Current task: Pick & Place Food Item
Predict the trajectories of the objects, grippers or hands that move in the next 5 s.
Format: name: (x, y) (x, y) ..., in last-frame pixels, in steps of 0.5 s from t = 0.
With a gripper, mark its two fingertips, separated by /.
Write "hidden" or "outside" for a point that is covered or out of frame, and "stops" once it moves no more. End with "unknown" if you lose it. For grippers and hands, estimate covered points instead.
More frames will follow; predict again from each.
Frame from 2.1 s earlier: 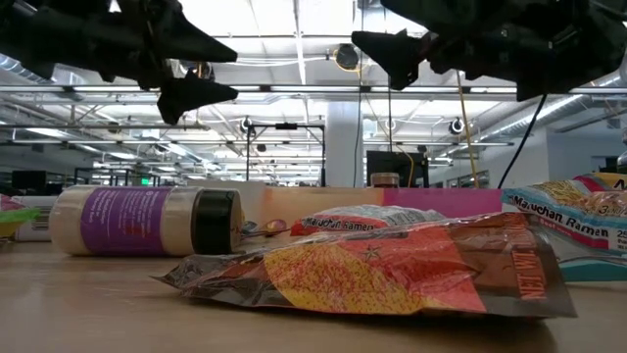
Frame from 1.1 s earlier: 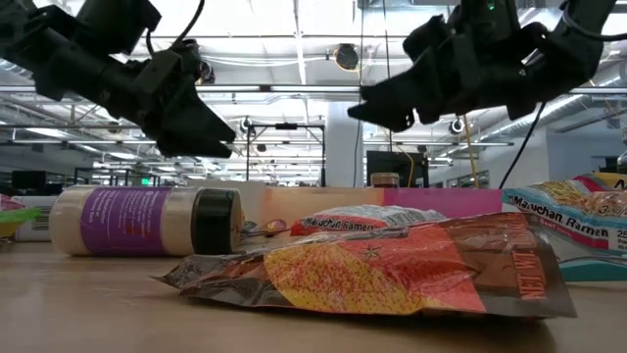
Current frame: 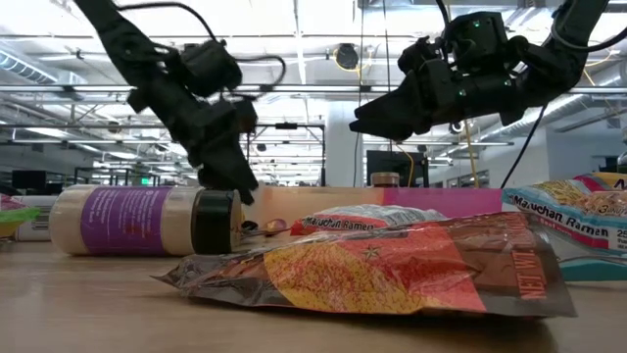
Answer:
iridescent metal spoon: (247, 231) (247, 231) (247, 231) (249, 229) (246, 207) (233, 137) (259, 90) (299, 86) (321, 95) (327, 98) (330, 101)
robot's left gripper: (254, 204)/(257, 190) (266, 233)/(274, 218) (271, 230)/(276, 224) (274, 225)/(274, 225) (285, 190)/(285, 189) (262, 117)/(262, 117) (274, 75)/(274, 75) (327, 88)/(327, 88) (335, 107)/(335, 107) (335, 109)/(335, 109) (334, 112)/(334, 112)
robot's right gripper: (354, 113)/(350, 127) (354, 113)/(350, 127) (354, 113)/(350, 127) (354, 113)/(350, 127) (354, 114)/(350, 128) (355, 117)/(350, 130) (349, 110)/(350, 102) (337, 98)/(339, 70) (325, 109)/(325, 80) (317, 104)/(318, 88) (318, 94)/(318, 92)

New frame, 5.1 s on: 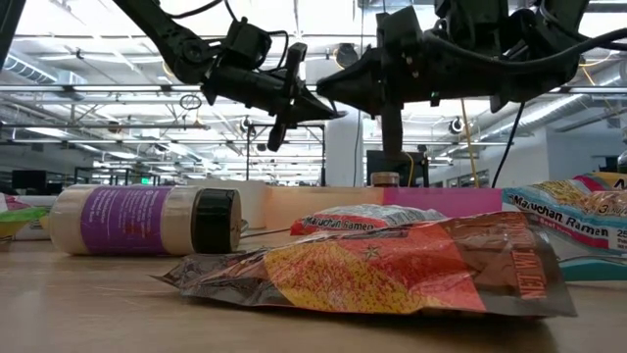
iridescent metal spoon: (331, 102) (334, 117) (344, 102) (345, 122) (331, 112) (332, 111) (333, 113) (334, 114) (335, 119) (327, 130) (308, 140)
robot's left gripper: (334, 115)/(334, 114) (332, 117)/(335, 108) (336, 81)/(333, 58) (309, 61)/(311, 51) (310, 60)/(312, 48) (318, 67)/(320, 59) (318, 67)/(319, 63) (318, 67)/(318, 67) (320, 75)/(320, 75) (320, 75)/(320, 75) (304, 93)/(304, 93)
robot's right gripper: (318, 90)/(318, 89) (318, 91)/(318, 91) (328, 76)/(328, 76) (319, 84)/(319, 84) (312, 74)/(312, 74) (313, 77)/(313, 77) (313, 78)/(313, 78) (313, 78)/(313, 78) (314, 80)/(314, 80) (313, 79)/(313, 78) (312, 75)/(313, 73)

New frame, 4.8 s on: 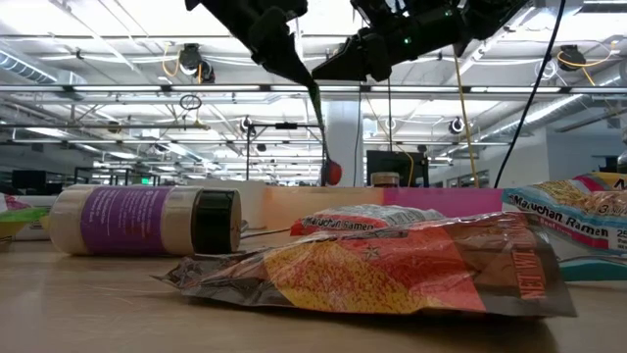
iridescent metal spoon: (323, 135) (290, 145) (257, 154) (245, 170) (254, 187) (257, 190) (259, 191) (260, 191) hidden hidden hidden
robot's left gripper: (313, 86)/(313, 86) (286, 87)/(286, 87) (245, 96)/(245, 96) (247, 127)/(247, 127) (260, 148)/(260, 148) (262, 152)/(262, 152) (264, 150)/(264, 150) (266, 149)/(266, 149) (266, 172)/(265, 172) (269, 176)/(269, 176) (271, 164)/(272, 163)
robot's right gripper: (312, 74)/(312, 72) (314, 81)/(315, 78) (320, 93)/(320, 91) (331, 114)/(332, 113) (332, 116)/(333, 115) (332, 116)/(333, 116) (332, 117)/(333, 116) (332, 117)/(333, 116) (332, 117)/(334, 117) (337, 122)/(338, 122) (336, 121)/(338, 120)

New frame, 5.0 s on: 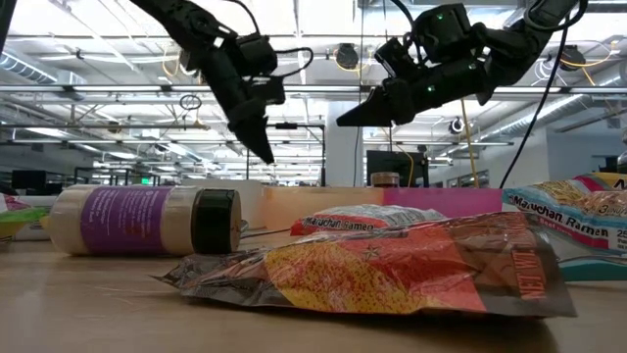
robot's left gripper: (271, 162)/(272, 161) (276, 123)/(279, 118) (247, 90)/(246, 77) (220, 93)/(216, 78) (220, 83)/(214, 70) (223, 48)/(219, 39) (225, 60)/(227, 56) (234, 61)/(237, 57) (211, 97)/(209, 92) (191, 135)/(183, 128) (213, 140)/(211, 133)
robot's right gripper: (336, 121)/(338, 120) (336, 119)/(337, 120) (338, 116)/(337, 120) (332, 94)/(331, 105) (332, 26)/(322, 51) (320, 53)/(320, 73) (310, 123)/(315, 131) (310, 106)/(315, 112) (316, 90)/(322, 97) (306, 92)/(311, 102) (306, 89)/(309, 100)

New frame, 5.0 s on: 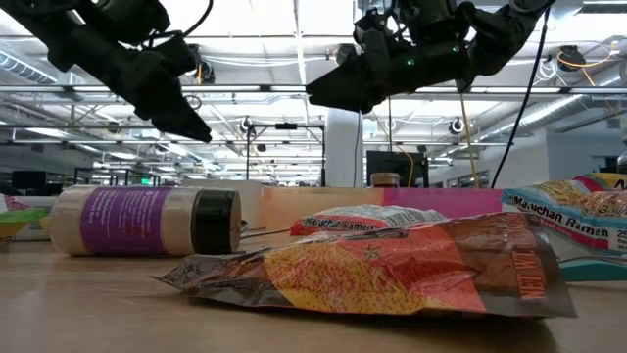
dark metal spoon: hidden hidden hidden hidden hidden hidden hidden (221, 208) (228, 176) (238, 124) (248, 72)
robot's left gripper: (213, 140)/(211, 133) (216, 167)/(211, 160) (241, 196)/(235, 186) (241, 218)/(235, 209) (243, 220)/(237, 212) (243, 221)/(240, 215) (245, 232)/(242, 226) (248, 221)/(248, 221) (252, 144)/(252, 144) (257, 85)/(257, 85) (267, 53)/(267, 53)
robot's right gripper: (306, 89)/(309, 100) (301, 104)/(301, 119) (301, 106)/(301, 119) (304, 117)/(305, 128) (304, 117)/(305, 128) (304, 117)/(305, 128) (305, 118)/(305, 129) (305, 119)/(305, 129) (306, 122)/(306, 132) (305, 118)/(304, 125) (294, 87)/(296, 63)

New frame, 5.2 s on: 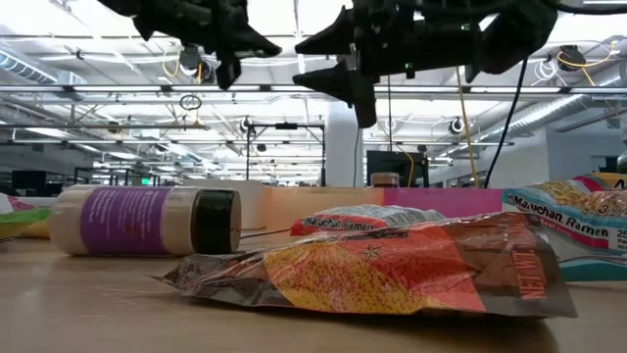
dark metal spoon: (253, 51) (282, 52) (285, 50) (287, 47) (289, 45) (290, 45) (294, 46) (293, 67) (294, 88) (297, 95) (298, 99)
robot's left gripper: (274, 50)/(274, 50) (303, 64)/(303, 64) (306, 69)/(306, 69) (306, 70)/(306, 69) (307, 68)/(307, 66) (310, 60)/(308, 48) (302, 36)/(291, 9) (280, 7)/outside (275, 18)/(270, 15) (292, 52)/(290, 52) (283, 64)/(281, 63)
robot's right gripper: (294, 78)/(296, 51) (294, 76)/(294, 47) (294, 70)/(294, 53) (293, 58)/(293, 57) (293, 56)/(293, 56) (294, 62)/(294, 62) (300, 60)/(300, 60) (300, 83)/(300, 83) (297, 99)/(297, 99) (298, 104)/(298, 104) (299, 105)/(299, 105)

